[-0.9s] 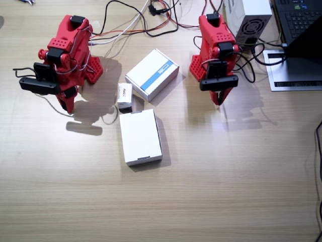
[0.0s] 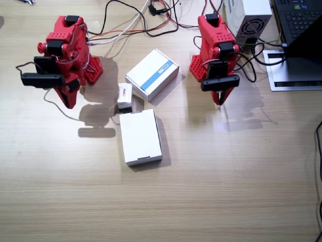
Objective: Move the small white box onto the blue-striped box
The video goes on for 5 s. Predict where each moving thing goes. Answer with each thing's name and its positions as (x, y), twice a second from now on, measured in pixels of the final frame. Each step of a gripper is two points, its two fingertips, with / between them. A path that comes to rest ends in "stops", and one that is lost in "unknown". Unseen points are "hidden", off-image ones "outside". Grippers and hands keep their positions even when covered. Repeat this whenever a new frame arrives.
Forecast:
small white box: (125, 97) (125, 97) (125, 97) (125, 97) (125, 97) (136, 114) (145, 127) (147, 128) stops
robot's left gripper: (219, 108)/(219, 108) (219, 108)/(219, 108) (219, 109)/(219, 109) (219, 109)/(219, 109) (219, 109)/(219, 109) (219, 109)/(219, 109) (220, 110)/(220, 110) (217, 103)/(225, 103) (180, 96)/(198, 98) (150, 125)/(171, 127) (149, 137)/(166, 137)
robot's right gripper: (70, 109)/(70, 109) (102, 98)/(112, 96) (118, 96)/(136, 91) (118, 100)/(136, 97) (117, 98)/(125, 98) (123, 90)/(131, 89) (142, 129)/(151, 129) (132, 117)/(147, 117) (79, 96)/(94, 99) (66, 100)/(83, 105) (66, 102)/(82, 107)

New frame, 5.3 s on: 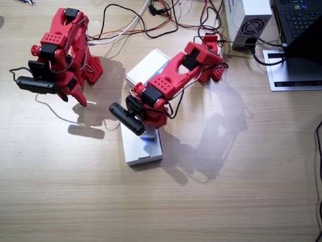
small white box: (147, 125) (142, 60) (148, 58) (152, 56) stops
robot's left gripper: (149, 132)/(159, 133) (141, 62)/(148, 66) (145, 57)/(154, 62) (143, 59)/(155, 66) (209, 97)/(209, 97) (212, 107)/(212, 107) stops
robot's right gripper: (68, 102)/(84, 107) (68, 103)/(84, 108) (67, 103)/(82, 108) (66, 103)/(80, 108) (79, 111)/(79, 111) stops

